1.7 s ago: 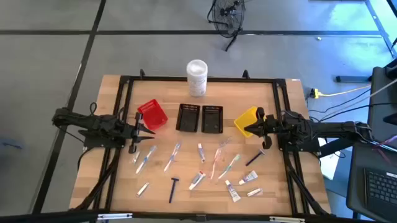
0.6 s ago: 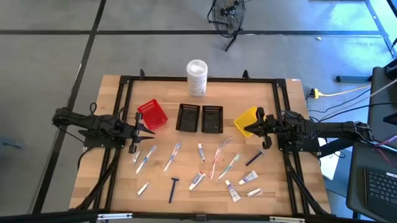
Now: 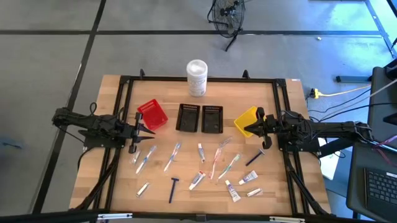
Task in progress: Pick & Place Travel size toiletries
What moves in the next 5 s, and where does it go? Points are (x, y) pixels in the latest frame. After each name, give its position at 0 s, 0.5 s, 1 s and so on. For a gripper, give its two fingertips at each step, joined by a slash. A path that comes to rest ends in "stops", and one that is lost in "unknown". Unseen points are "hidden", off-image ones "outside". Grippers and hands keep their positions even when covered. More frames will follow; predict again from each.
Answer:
robot's left gripper: (156, 135)/(155, 138) (156, 135)/(155, 138) (156, 134)/(155, 137) (155, 134)/(154, 137) (152, 132)/(151, 135) (155, 120)/(154, 125) (158, 123)/(160, 128) (149, 143)/(151, 146) (146, 149)/(149, 153) (146, 153)/(149, 157) (148, 156)/(151, 160)
robot's right gripper: (244, 129)/(244, 128) (244, 129)/(244, 128) (244, 129)/(244, 128) (245, 117)/(245, 116) (245, 126)/(244, 122) (244, 120)/(244, 112) (228, 123)/(228, 116) (222, 125)/(223, 117) stops

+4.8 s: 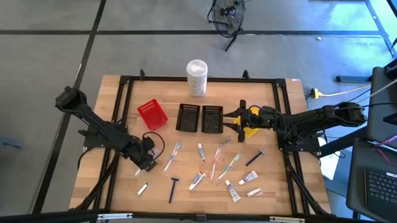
wrapped blue and white toothbrush: (146, 159) (148, 159) (151, 158) (167, 142) (161, 116) (158, 114) (155, 113) stops
robot's left gripper: (149, 156)/(152, 160) (148, 156)/(151, 159) (159, 153)/(160, 154) (170, 136)/(170, 137) (164, 108)/(164, 109) (155, 101)/(156, 101) (150, 106)/(151, 107) (152, 106)/(156, 107) (167, 109)/(170, 111) (168, 139)/(170, 143) (144, 153)/(146, 157)
robot's right gripper: (222, 123)/(223, 116) (222, 123)/(223, 116) (222, 123)/(223, 116) (222, 123)/(223, 116) (222, 123)/(223, 116) (222, 124)/(223, 117) (222, 124)/(223, 117) (222, 124)/(223, 117) (222, 125)/(223, 118) (222, 127)/(222, 122) (223, 132)/(223, 124)

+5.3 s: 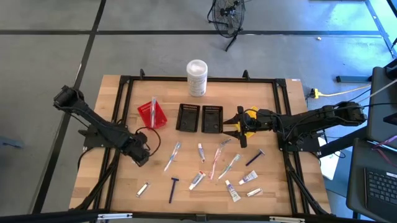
wrapped silver nail clipper: (136, 157) hidden hidden hidden hidden hidden (188, 114) hidden hidden hidden (186, 118)
robot's left gripper: (134, 150)/(139, 155) (131, 151)/(136, 156) (134, 153)/(137, 156) (144, 154)/(146, 155) (172, 143)/(173, 145) (183, 123)/(184, 125) (189, 115)/(190, 116) (186, 116)/(188, 118) (190, 113)/(192, 116) (201, 119)/(202, 123) (202, 145)/(202, 149)
robot's right gripper: (223, 132)/(223, 123) (223, 132)/(223, 124) (223, 132)/(223, 124) (223, 131)/(223, 124) (223, 131)/(223, 122) (223, 134)/(222, 126) (219, 134)/(219, 126) (211, 142)/(212, 134) (212, 148)/(212, 141) (215, 154)/(215, 147) (218, 165)/(216, 158)

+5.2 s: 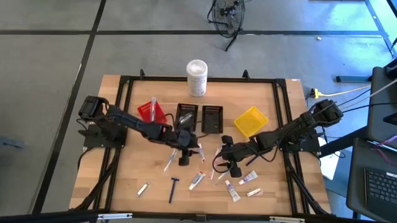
small toothpaste tube: (201, 152) (201, 152) (201, 152) (204, 149) (207, 144) (215, 130) (217, 115) (214, 111) (212, 111) (211, 123) (210, 123)
robot's left gripper: (199, 148)/(199, 153) (201, 151)/(198, 159) (203, 152)/(198, 160) (201, 155)/(198, 159) (201, 156)/(200, 158) (216, 127)/(216, 129) (217, 117)/(217, 119) (213, 113)/(214, 116) (212, 114)/(213, 116) (213, 114)/(214, 119) (206, 113)/(206, 118)
robot's right gripper: (217, 165)/(216, 158) (216, 168)/(214, 159) (218, 169)/(217, 161) (219, 171)/(217, 162) (222, 172)/(221, 165) (233, 173)/(232, 167) (237, 157)/(237, 152) (239, 152)/(240, 147) (237, 153)/(237, 148) (234, 152)/(235, 147) (232, 154)/(233, 145)

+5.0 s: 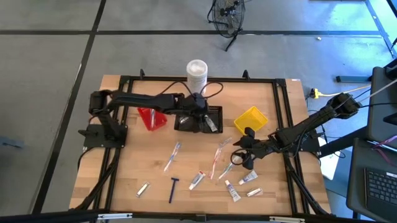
robot's left gripper: (206, 113)/(206, 118) (192, 121)/(192, 125) (186, 133)/(186, 137) (186, 141)/(186, 145) (186, 137)/(187, 140) (185, 129)/(186, 133) stops
robot's right gripper: (232, 154)/(233, 145) (232, 155)/(233, 146) (230, 156)/(230, 147) (228, 162)/(228, 154) (229, 168)/(228, 161) (225, 171)/(223, 164) (227, 175)/(225, 165) (252, 166)/(251, 158) (254, 162)/(253, 155) (253, 161)/(253, 158) (246, 161)/(246, 160)

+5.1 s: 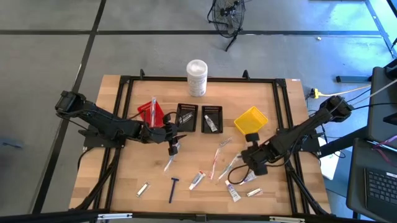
robot's left gripper: (186, 131)/(187, 135) (186, 131)/(187, 135) (186, 131)/(187, 135) (186, 134)/(187, 138) (186, 133)/(187, 137) (186, 133)/(187, 137) (185, 134)/(186, 137) (176, 141)/(178, 144) (173, 151)/(175, 156) (172, 151)/(174, 156) (174, 152)/(174, 152)
robot's right gripper: (247, 155)/(247, 154) (256, 127)/(256, 126) (249, 120)/(248, 119) (252, 124)/(251, 123) (250, 126)/(249, 122) (238, 123)/(239, 118) (235, 135)/(235, 131) (225, 150)/(225, 145) stops

